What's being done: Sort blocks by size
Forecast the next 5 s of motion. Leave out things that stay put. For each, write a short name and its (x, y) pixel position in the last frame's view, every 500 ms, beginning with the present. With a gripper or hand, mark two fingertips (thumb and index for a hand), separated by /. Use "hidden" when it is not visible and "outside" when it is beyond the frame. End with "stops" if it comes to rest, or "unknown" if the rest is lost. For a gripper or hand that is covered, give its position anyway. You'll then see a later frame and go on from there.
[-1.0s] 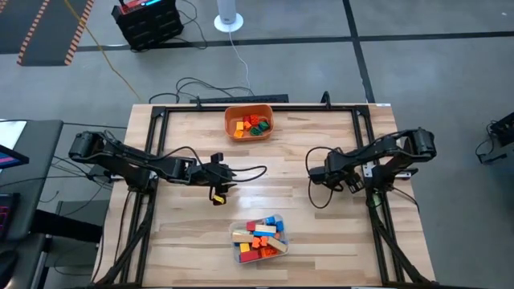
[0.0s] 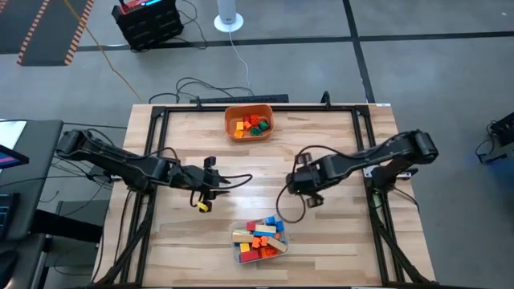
robot's left gripper: (231, 184)/(230, 191) (230, 186)/(229, 194) (231, 183)/(230, 191) (225, 177)/(225, 186) (214, 161)/(216, 167) (205, 154)/(205, 154) (195, 148)/(195, 148) (193, 144)/(193, 144) stops
robot's right gripper: (304, 183)/(302, 176) (275, 241)/(272, 232) (272, 244)/(269, 231) (285, 213)/(283, 199) (298, 178)/(298, 166) (313, 157)/(314, 149) (321, 151)/(322, 147) (323, 153)/(324, 150) (322, 160)/(322, 158) stops

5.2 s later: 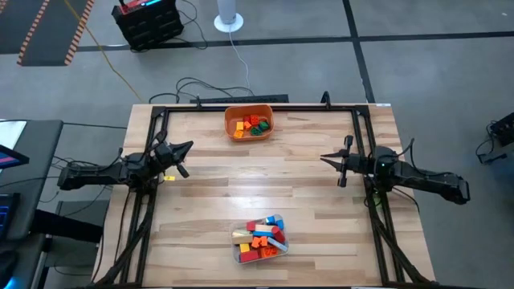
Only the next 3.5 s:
human hand: outside outside outside (0, 281)/(7, 276) (0, 276)/(8, 271) (0, 272)/(9, 266) (0, 268)/(10, 262) (0, 268)/(10, 262)

